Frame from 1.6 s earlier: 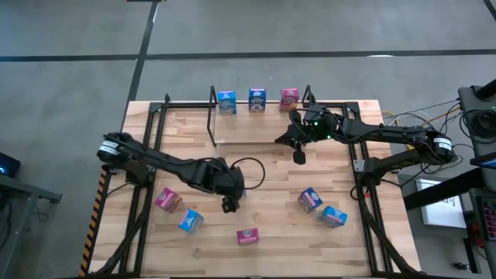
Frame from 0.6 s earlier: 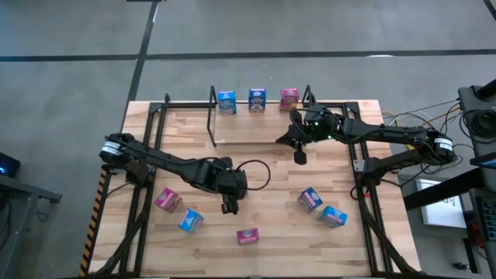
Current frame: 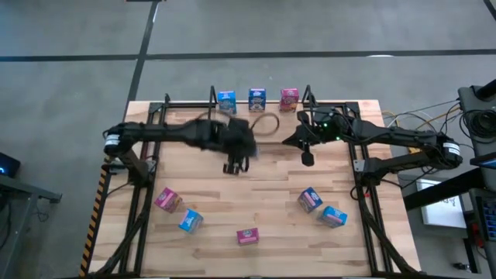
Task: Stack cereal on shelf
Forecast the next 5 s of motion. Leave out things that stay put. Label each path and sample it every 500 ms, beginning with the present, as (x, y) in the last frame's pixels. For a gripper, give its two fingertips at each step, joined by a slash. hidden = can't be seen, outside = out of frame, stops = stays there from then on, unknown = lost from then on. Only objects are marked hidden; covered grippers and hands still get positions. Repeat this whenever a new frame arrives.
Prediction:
dark blue cereal box: (250, 152) (253, 133) (256, 117) stops
robot's left gripper: (248, 145)/(247, 154) (251, 116)/(250, 124) (255, 110)/(254, 118) (258, 110)/(258, 117) (257, 110)/(257, 118) (256, 109)/(256, 116) (257, 107)/(257, 117) (252, 107)/(252, 117) (243, 120)/(243, 127) (243, 129)/(243, 135) (240, 132)/(240, 139)
robot's right gripper: (282, 143)/(282, 143) (282, 144)/(282, 144) (283, 144)/(283, 144) (283, 144)/(283, 144) (283, 144)/(283, 144) (283, 144)/(283, 144) (283, 144)/(283, 144) (283, 144)/(283, 144) (283, 144)/(283, 144) (283, 146)/(283, 146) (295, 169)/(295, 169)

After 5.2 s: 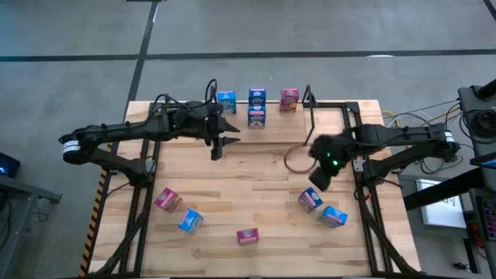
dark blue cereal box: (310, 200) (310, 200) (310, 200) (310, 200) (310, 200) (310, 200) (303, 194) (284, 173) (266, 141) (261, 135) (259, 131)
robot's right gripper: (314, 182)/(314, 182) (326, 196)/(326, 196) (311, 202)/(318, 195) (307, 200)/(314, 193) (305, 202)/(312, 194) (305, 202)/(311, 194) (303, 201)/(307, 194) (282, 171)/(284, 164) (269, 145)/(269, 138) (265, 133)/(264, 126) (263, 134)/(262, 127)

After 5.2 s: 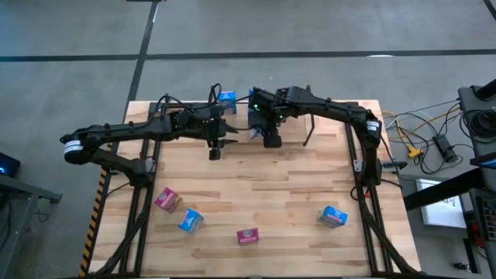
robot's left gripper: (238, 133)/(238, 140) (237, 130)/(237, 137) (237, 130)/(237, 137) (237, 130)/(237, 137) (238, 129)/(238, 136) (238, 129)/(237, 136) (238, 129)/(238, 136) (241, 133)/(241, 139) (245, 133)/(245, 140) (246, 130)/(247, 136) (246, 129)/(247, 135)
robot's right gripper: (262, 133)/(261, 126) (262, 134)/(261, 126) (262, 133)/(261, 126) (261, 132)/(261, 125) (263, 132)/(262, 125) (261, 132)/(261, 122) (263, 127)/(263, 117) (275, 129)/(275, 127) (272, 135)/(272, 135) (269, 132)/(269, 132) (266, 128)/(266, 128)

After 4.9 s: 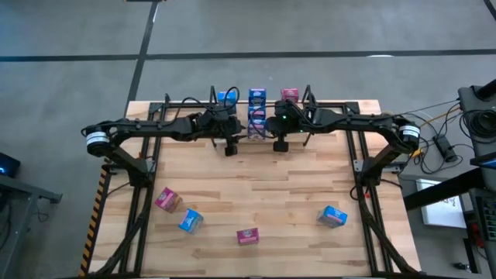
robot's left gripper: (246, 129)/(247, 135) (245, 127)/(246, 133) (239, 129)/(240, 133) (243, 122)/(244, 126) (244, 124)/(244, 124) (245, 122)/(245, 122) (246, 128)/(246, 128) stops

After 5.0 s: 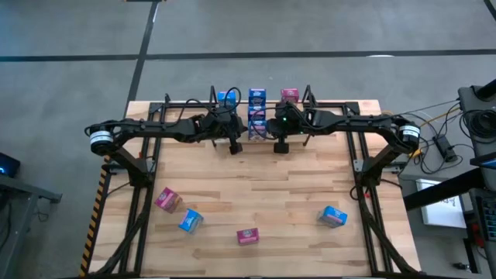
robot's left gripper: (248, 129)/(248, 129) (244, 128)/(244, 128) (243, 120)/(243, 120) (242, 115)/(242, 115) (243, 117)/(243, 117) (246, 128)/(246, 128) (244, 134)/(244, 134) stops
robot's right gripper: (267, 130)/(267, 130) (268, 130)/(268, 130) (273, 124)/(273, 124) (269, 113)/(269, 113) (277, 137)/(277, 137) (313, 186)/(313, 186) (331, 212)/(331, 212) (325, 213)/(330, 205) (330, 221)/(336, 207) stops

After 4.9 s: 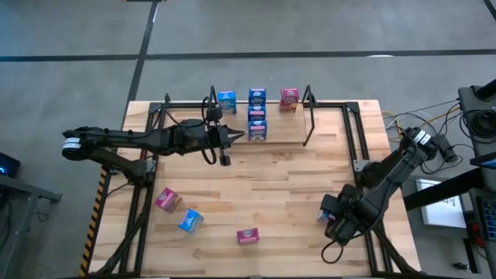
light blue cereal box: (332, 217) (332, 217) (331, 217) (313, 212) (277, 177) (252, 151) (236, 133) (228, 128) (224, 131) (227, 125) (228, 122)
robot's left gripper: (245, 133)/(245, 133) (245, 133)/(245, 133) (245, 133)/(245, 133) (244, 131)/(244, 131) (232, 127)/(232, 127) (220, 124)/(220, 124) stops
robot's right gripper: (332, 221)/(337, 208) (332, 220)/(336, 211) (331, 219)/(334, 212) (317, 213)/(320, 206) (284, 178)/(286, 171) (261, 150)/(262, 143) (247, 136)/(248, 129) (238, 132)/(239, 125) (231, 131)/(231, 124) (233, 127)/(233, 120) (233, 128)/(234, 121)

